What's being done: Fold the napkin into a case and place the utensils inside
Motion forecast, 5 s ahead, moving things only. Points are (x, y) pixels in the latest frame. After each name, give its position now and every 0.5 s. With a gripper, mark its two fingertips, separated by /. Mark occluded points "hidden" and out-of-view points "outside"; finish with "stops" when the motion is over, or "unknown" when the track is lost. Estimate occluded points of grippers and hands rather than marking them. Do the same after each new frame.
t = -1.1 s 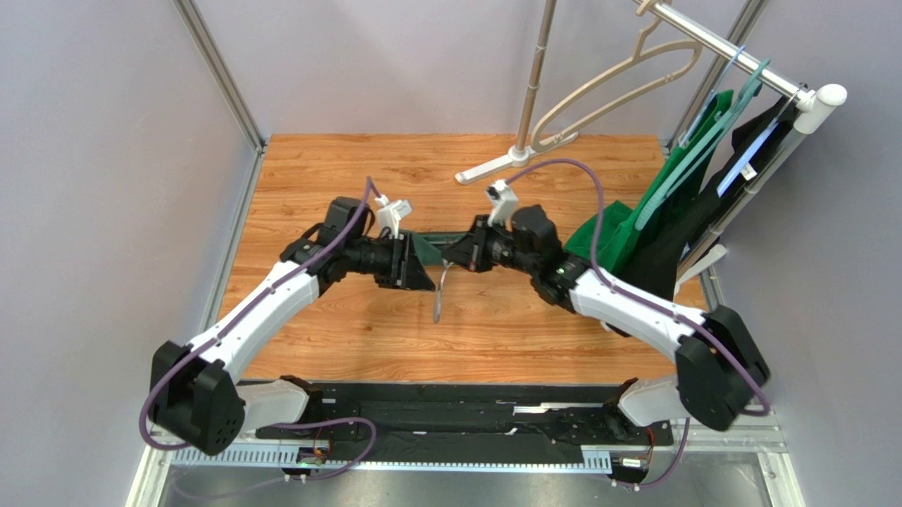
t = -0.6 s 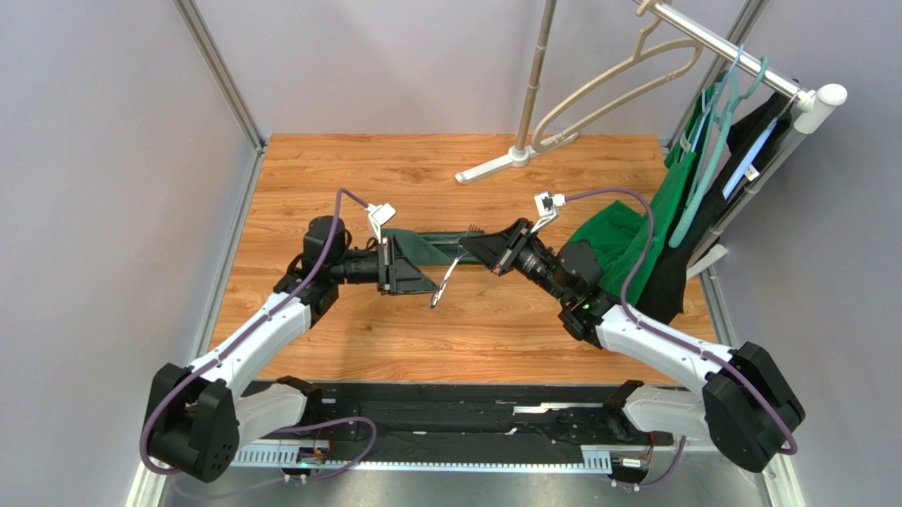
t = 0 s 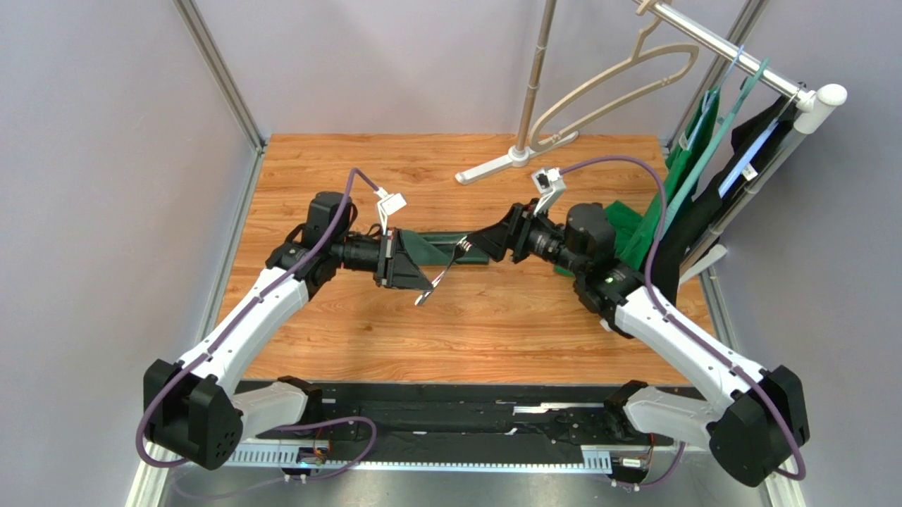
silver fork: (443, 273) (444, 279) (443, 280) (443, 281) (449, 265) (463, 246) (475, 240) (474, 243) (463, 246) (456, 249) (448, 250)
robot's left gripper: (433, 286)/(433, 286) (431, 297)/(431, 297) (431, 298)/(431, 298) (432, 298)/(432, 298) (409, 270)/(414, 268) (393, 245)/(393, 245) stops
robot's right gripper: (468, 236)/(482, 232) (470, 259)/(473, 257) (464, 257)/(465, 256) (469, 250)/(471, 248) (474, 242)/(474, 242) (501, 227)/(501, 227) (510, 230)/(510, 230) (506, 232)/(506, 232) (494, 238)/(494, 238) (487, 246)/(487, 246) (474, 245)/(474, 245)

